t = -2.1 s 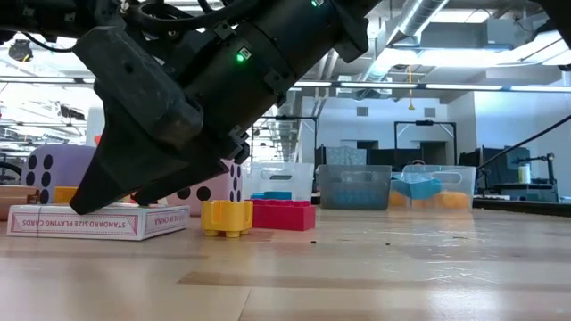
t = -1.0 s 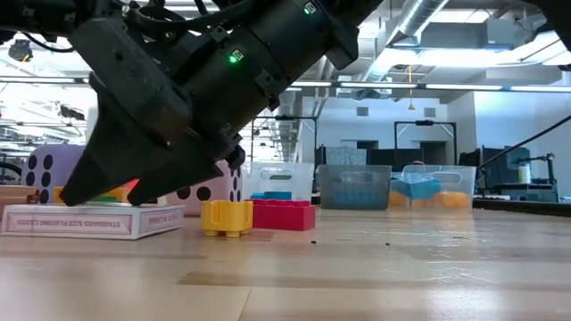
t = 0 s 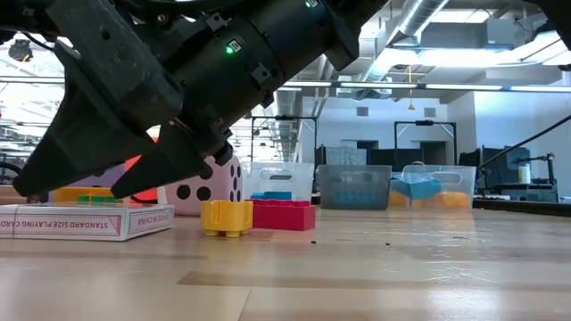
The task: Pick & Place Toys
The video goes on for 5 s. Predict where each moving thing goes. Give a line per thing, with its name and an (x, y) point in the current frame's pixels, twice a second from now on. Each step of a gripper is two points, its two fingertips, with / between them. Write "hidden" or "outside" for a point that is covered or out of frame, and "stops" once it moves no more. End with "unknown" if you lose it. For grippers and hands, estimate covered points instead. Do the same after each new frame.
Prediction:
playing card box: (80, 221) (86, 221) (86, 220) (86, 220) (86, 220) (86, 220) (86, 220) (86, 220) (122, 186) (168, 142) (222, 117)
robot's right gripper: (27, 183)/(115, 192) (51, 197)/(131, 201) (45, 191)/(124, 194) (55, 192)/(130, 192) (73, 213)/(143, 209) (76, 213)/(148, 212) (64, 261)/(136, 239) (65, 265)/(133, 241) (78, 260)/(131, 243) (152, 150)/(192, 147) (236, 73)/(265, 68)

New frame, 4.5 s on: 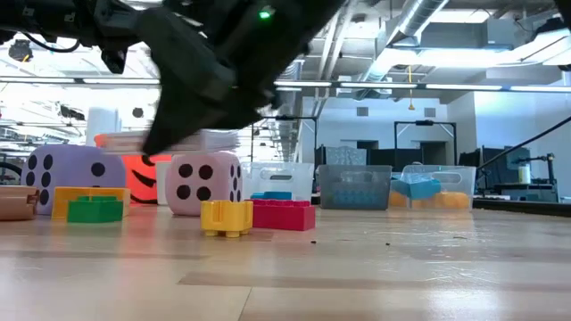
playing card box: (168, 142) (222, 117) (276, 92) (294, 108) hidden hidden hidden hidden hidden hidden hidden
red toy brick: (280, 215) (280, 215) (280, 215) (280, 215) (280, 215) (280, 215) (280, 215) (277, 210) (263, 186) (271, 144) (309, 75)
robot's left gripper: (166, 28)/(166, 28) (166, 28)/(166, 28) (166, 30)/(166, 30) (163, 38)/(163, 38) (162, 42)/(162, 42) (162, 42)/(162, 42) (163, 37)/(163, 37) stops
robot's right gripper: (152, 150)/(192, 147) (236, 73)/(265, 68) (263, 89)/(292, 89) (274, 120)/(303, 118) (262, 128)/(293, 122) (252, 114)/(279, 102) (263, 124)/(287, 140) (268, 209)/(294, 205) (283, 222)/(292, 219) (245, 143)/(260, 145) (308, 84)/(321, 81)

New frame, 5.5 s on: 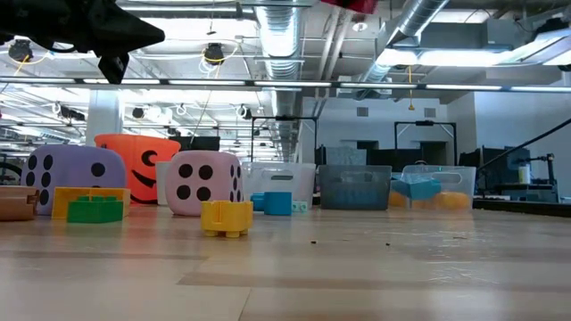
red toy brick: (350, 1) (391, 55) (366, 102) (355, 140) (345, 179) (342, 192) stops
robot's left gripper: (164, 36)/(164, 36) (164, 34)/(164, 34) (166, 14)/(166, 14) (172, 36)/(172, 36) (181, 49)/(181, 49) (180, 54)/(180, 51) stops
robot's right gripper: (342, 10)/(353, 13) (388, 60)/(401, 61) (349, 105)/(359, 105) (345, 138)/(358, 140) (325, 117)/(353, 127) (313, 107)/(342, 119) (273, 110)/(305, 127) (238, 102)/(264, 121) (238, 106)/(259, 127) (229, 89)/(257, 127) (215, 37)/(245, 94)

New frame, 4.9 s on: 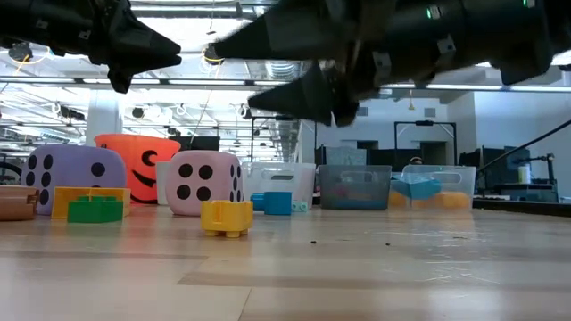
yellow toy brick: (227, 218) (227, 218) (227, 218) (227, 218) hidden hidden (227, 217) (269, 161) (339, 69) (354, 162) (359, 193)
robot's left gripper: (181, 59)/(180, 50) (178, 61)/(176, 51) (175, 58)/(172, 47) (173, 56)/(170, 45) (173, 56)/(170, 44) (173, 56)/(171, 44) (173, 57)/(171, 44) (174, 69)/(172, 57) (192, 54)/(190, 42) stops
robot's right gripper: (223, 55)/(250, 105) (121, 48)/(194, 114) (133, 184)/(205, 202) (169, 243)/(232, 238) (178, 259)/(232, 241) (192, 252)/(250, 232) (205, 244)/(241, 236) (249, 124)/(269, 129) (327, 75)/(339, 74) (337, 145)/(356, 138) (311, 131)/(332, 123)

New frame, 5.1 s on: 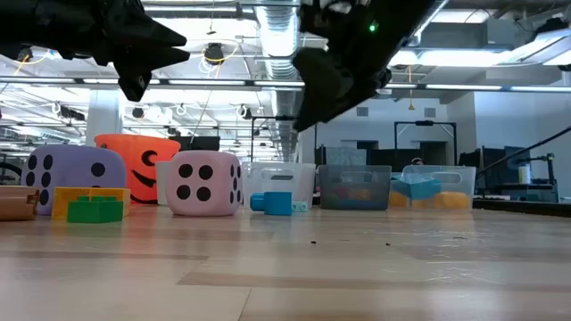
blue toy bolt: (272, 203) (272, 203) (272, 203) (272, 203) (273, 203) (276, 203) (280, 203) (285, 203) (290, 195) (295, 176) (355, 116)
robot's right gripper: (299, 130)/(322, 122) (246, 175)/(284, 173) (253, 179)/(292, 182) (246, 188)/(292, 193) (244, 192)/(291, 198) (255, 204)/(301, 212) (257, 203)/(303, 213) (269, 207)/(297, 212) (279, 203)/(280, 203) (276, 185)/(276, 185) (310, 86)/(310, 86)

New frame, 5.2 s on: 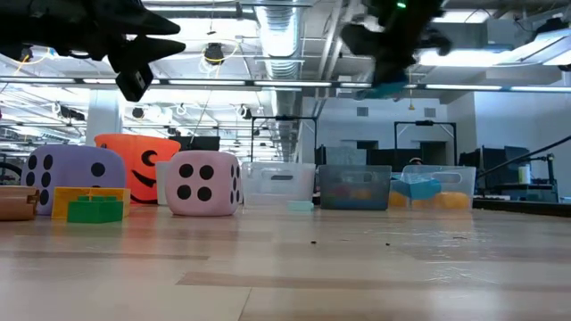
blue toy bolt: (383, 89) (424, 101) (422, 144) (426, 171) (426, 181) (426, 188) stops
large purple die: (74, 179) (74, 179) (74, 179) (74, 179) (74, 179) (74, 179) (74, 179) (74, 179) (74, 179) (71, 179) (60, 179)
robot's left gripper: (184, 45)/(180, 31) (184, 42)/(180, 28) (183, 48)/(179, 34) (183, 49)/(179, 35) (183, 49)/(179, 35) (184, 42)/(180, 28) outside (186, 41)/(178, 35) (137, 108)/(117, 91) (106, 162)/(79, 165) (111, 149)/(92, 139)
robot's right gripper: (369, 87)/(369, 87) (407, 107)/(407, 107) (410, 155)/(410, 154) (403, 164)/(413, 153) (382, 131)/(400, 118) (374, 67)/(396, 75) (256, 111)/(297, 116) (82, 109)/(140, 137) (69, 112)/(121, 140) (66, 123)/(114, 149) (65, 130)/(113, 159)

